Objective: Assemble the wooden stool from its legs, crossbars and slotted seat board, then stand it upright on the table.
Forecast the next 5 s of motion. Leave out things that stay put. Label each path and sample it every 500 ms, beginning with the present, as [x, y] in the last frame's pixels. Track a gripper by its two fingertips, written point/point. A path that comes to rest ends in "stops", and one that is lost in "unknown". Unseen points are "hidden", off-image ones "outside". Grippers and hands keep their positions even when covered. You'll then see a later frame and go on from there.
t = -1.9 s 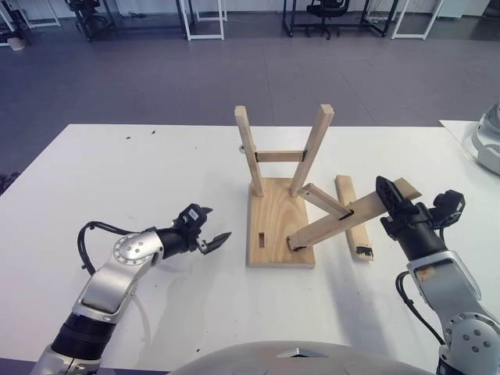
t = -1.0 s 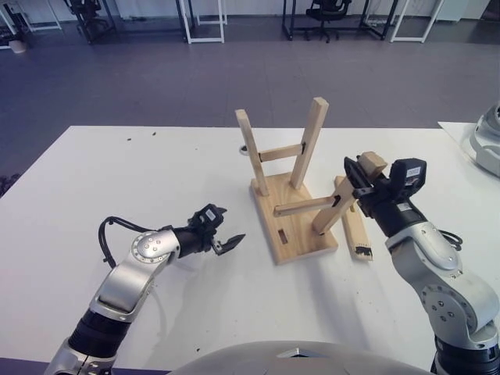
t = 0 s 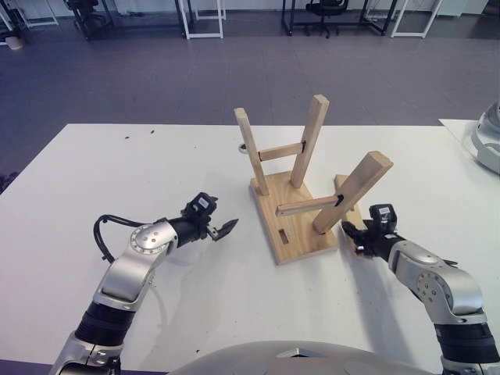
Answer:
slotted wooden seat board: [294, 216] [294, 216] [294, 216] [294, 216] [294, 216] [293, 216] [269, 213] [264, 212] stops
wooden leg with crossbar: [345, 197] [345, 197] [345, 197] [345, 197] [345, 197] [345, 196] [304, 202] [295, 201] [289, 200] [288, 201] [291, 197]
slotted wooden leg: [353, 217] [395, 91] [317, 42] [269, 35] [238, 55] [234, 170] [203, 198] [201, 191] [206, 185] [214, 186] [220, 183]
wooden leg pair joined by crossbar: [283, 148] [282, 147] [282, 147] [283, 147] [283, 147] [280, 147] [274, 145] stops
left gripper: [238, 219]/[218, 198] [239, 79]/[211, 74] [241, 17]/[218, 16] [230, 0]/[212, 0] [202, 0]/[184, 0] [227, 134]/[211, 131] [182, 166]/[168, 168] [185, 158]/[170, 161] [199, 151]/[181, 154] [212, 154]/[194, 157] [225, 162]/[203, 162]
right gripper: [341, 222]/[363, 220] [389, 121]/[412, 109] [320, 79]/[345, 52] [279, 74]/[304, 39] [304, 53]/[349, 5] [339, 217]/[358, 200] [298, 233]/[316, 210] [293, 229]/[310, 207] [312, 193]/[336, 174] [284, 130]/[318, 105] [261, 129]/[293, 98]

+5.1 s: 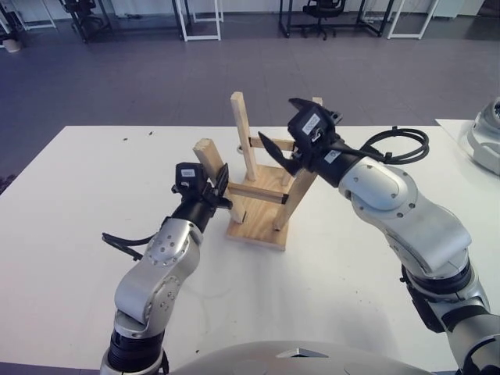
slotted wooden seat board: [263, 207] [268, 207] [269, 207] [271, 208] [273, 208] [286, 206] [298, 207] [302, 208] [290, 210] [270, 213] [265, 219]
wooden leg with crossbar: [291, 196] [300, 196] [302, 196] [304, 197] [311, 197] [333, 191] [355, 184] [361, 181] [340, 189] [305, 203] [292, 214]
slotted wooden leg: [221, 182] [228, 185] [230, 186] [233, 186] [237, 189] [264, 190] [294, 196] [303, 199] [276, 197] [231, 194] [217, 196]
wooden leg pair joined by crossbar: [274, 141] [277, 141] [278, 141] [280, 141] [280, 141] [284, 140] [287, 141] [287, 143] [282, 144] [274, 145] [276, 150]
left gripper: [227, 163]/[205, 163] [249, 110]/[223, 106] [261, 89]/[235, 73] [257, 110]/[233, 90] [241, 64]/[215, 54] [220, 49]/[192, 46] [220, 70]/[192, 65] [228, 94]/[199, 86] [220, 140]/[195, 128] [204, 194]/[186, 178] [231, 198]/[215, 179]
right gripper: [258, 132]/[288, 100] [294, 90]/[330, 63] [307, 90]/[339, 72] [308, 114]/[336, 101] [316, 95]/[345, 83] [312, 124]/[342, 103] [305, 169]/[327, 139] [368, 114]/[404, 87] [375, 127]/[410, 103] [315, 218]/[330, 194] [305, 217]/[317, 196]

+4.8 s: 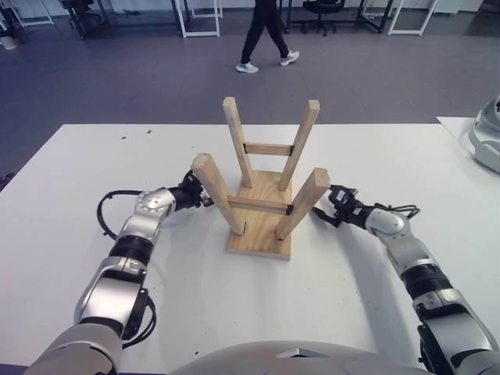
slotted wooden seat board: [263, 213] [267, 228] [272, 238] [274, 243] [268, 233] [274, 238] [280, 237] [277, 248] [277, 249] [278, 241] [279, 230]
wooden leg with crossbar: [295, 205] [287, 227] [284, 241] [290, 246] [329, 223] [335, 215] [326, 173] [322, 183] [321, 184] [324, 213] [327, 250]
slotted wooden leg: [220, 195] [212, 198] [217, 200] [224, 194] [234, 166] [236, 176] [244, 195] [241, 206] [240, 207] [235, 211] [229, 216]
wooden leg pair joined by crossbar: [270, 145] [287, 158] [302, 170] [305, 182] [269, 198] [272, 199] [273, 184] [270, 193] [269, 195] [269, 211] [270, 232]
left gripper: [220, 196]/[203, 177] [247, 201]/[234, 184] [233, 238]/[222, 216] [219, 261]/[208, 237] [209, 237]/[190, 220] [215, 252]/[198, 231] [211, 237]/[194, 213] [199, 264]/[192, 235] [218, 259]/[213, 234] [219, 236]/[214, 224] [213, 211]/[208, 212]
right gripper: [310, 206]/[323, 188] [298, 234]/[308, 209] [314, 223]/[326, 201] [326, 220]/[341, 201] [323, 247]/[342, 226] [332, 250]/[349, 229] [347, 243]/[362, 218] [350, 265]/[356, 233] [329, 262]/[336, 238] [336, 246]/[342, 235] [352, 230]/[355, 230]

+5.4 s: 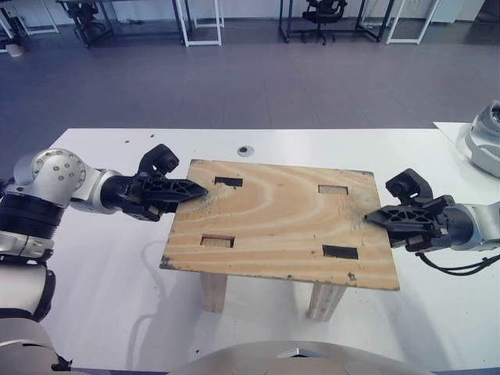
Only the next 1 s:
slotted wooden seat board: [280, 221] [271, 202] [262, 184]
wooden leg with crossbar: [330, 280] [317, 268] [304, 256]
slotted wooden leg: [224, 220] [221, 210] [218, 201]
wooden leg pair joined by crossbar: [270, 248] [261, 237] [252, 225]
left gripper: [209, 191]/[203, 203] [180, 186]/[162, 192] [151, 180]/[122, 181]
right gripper: [364, 217]/[365, 227] [372, 189]/[386, 195] [380, 162]/[406, 164]

